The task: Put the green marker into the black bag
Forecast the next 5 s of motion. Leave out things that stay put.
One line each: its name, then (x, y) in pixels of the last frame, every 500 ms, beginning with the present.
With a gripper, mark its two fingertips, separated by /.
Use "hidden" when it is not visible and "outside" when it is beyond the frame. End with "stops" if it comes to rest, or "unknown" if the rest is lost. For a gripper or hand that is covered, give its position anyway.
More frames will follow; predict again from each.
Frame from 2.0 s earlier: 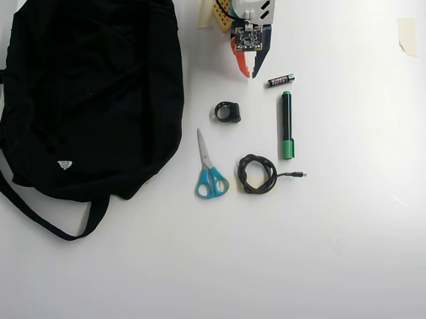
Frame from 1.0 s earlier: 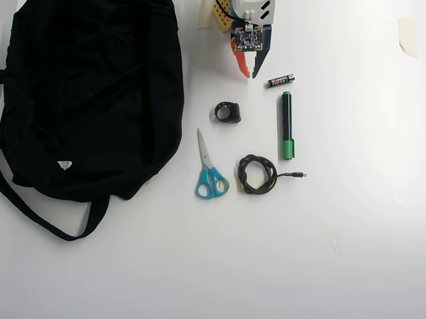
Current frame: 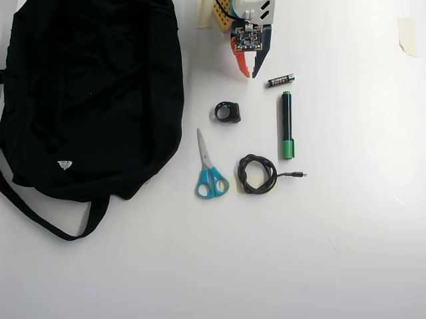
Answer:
gripper: (254, 77)/(253, 77) (261, 91)/(261, 91) (269, 95)/(269, 95) (267, 103)/(267, 103) (267, 120)/(267, 120) (271, 138)/(271, 138) (270, 158)/(270, 158) (270, 173)/(269, 173) (270, 174)/(270, 174) (266, 171)/(265, 171) (264, 151)/(264, 151)

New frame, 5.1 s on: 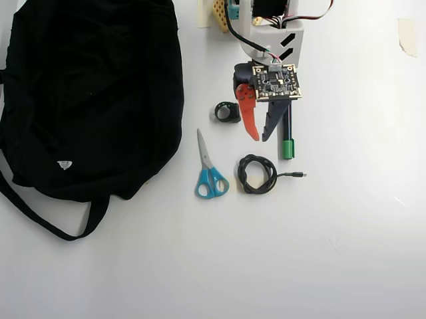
gripper: (263, 146)/(263, 146) (261, 120)/(260, 120) (259, 110)/(259, 110) (260, 110)/(260, 110) (268, 109)/(268, 109) (280, 107)/(280, 107) (297, 103)/(297, 103) (303, 99)/(303, 99) (320, 91)/(320, 91) (318, 87)/(318, 88) (308, 85)/(300, 93)

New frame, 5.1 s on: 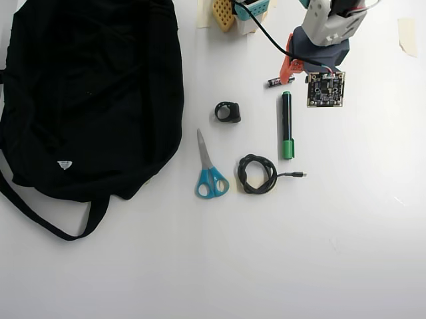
gripper: (307, 86)/(299, 94) (306, 98)/(298, 106) (304, 94)/(293, 106) (304, 102)/(292, 115) (315, 111)/(304, 124) (308, 114)/(298, 127) (304, 117)/(293, 128) (299, 117)/(286, 131) (300, 118)/(286, 132) (307, 119)/(295, 133) (305, 120)/(292, 134)

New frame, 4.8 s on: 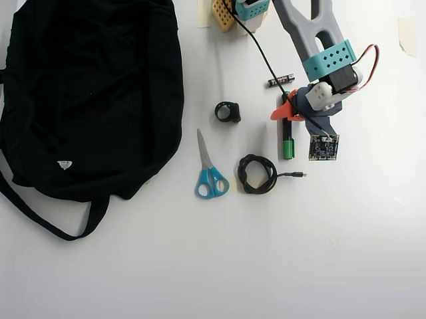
green marker: (288, 125) (288, 125) (288, 125) (288, 125) (288, 125) (289, 125) (292, 125) (294, 125) (296, 125) (300, 125) (301, 126)
gripper: (307, 120)/(294, 135) (305, 120)/(292, 134) (304, 120)/(291, 135) (303, 121)/(290, 135) (302, 121)/(295, 130) (301, 122)/(295, 129) (301, 122)/(297, 126) (301, 122)/(298, 125) (303, 123)/(300, 126) (307, 121)/(304, 124) (307, 121)/(304, 124)

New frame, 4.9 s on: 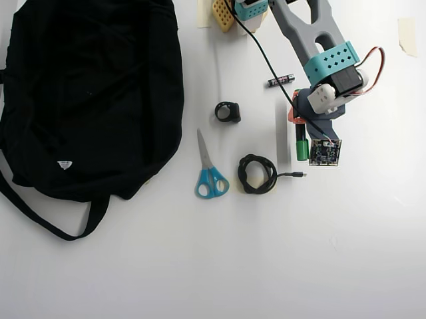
green marker: (300, 125) (299, 128) (284, 127) (277, 114) (263, 108) (203, 97) (125, 69) (97, 63) stops
gripper: (307, 121)/(304, 124) (304, 126)/(302, 130) (293, 119)/(290, 122) (289, 101)/(285, 104) (270, 104)/(266, 107) (218, 103)/(213, 104) (129, 69)/(124, 68) (97, 62)/(90, 56) (129, 71)/(112, 65) (254, 79)/(254, 79) (270, 59)/(270, 59)

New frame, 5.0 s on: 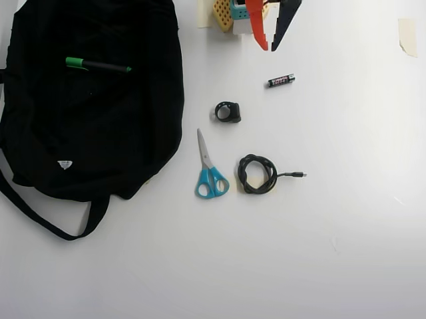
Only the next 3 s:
gripper: (270, 59)/(270, 59) (261, 72)/(261, 72) (255, 71)/(255, 71) (252, 76)/(252, 76) stops

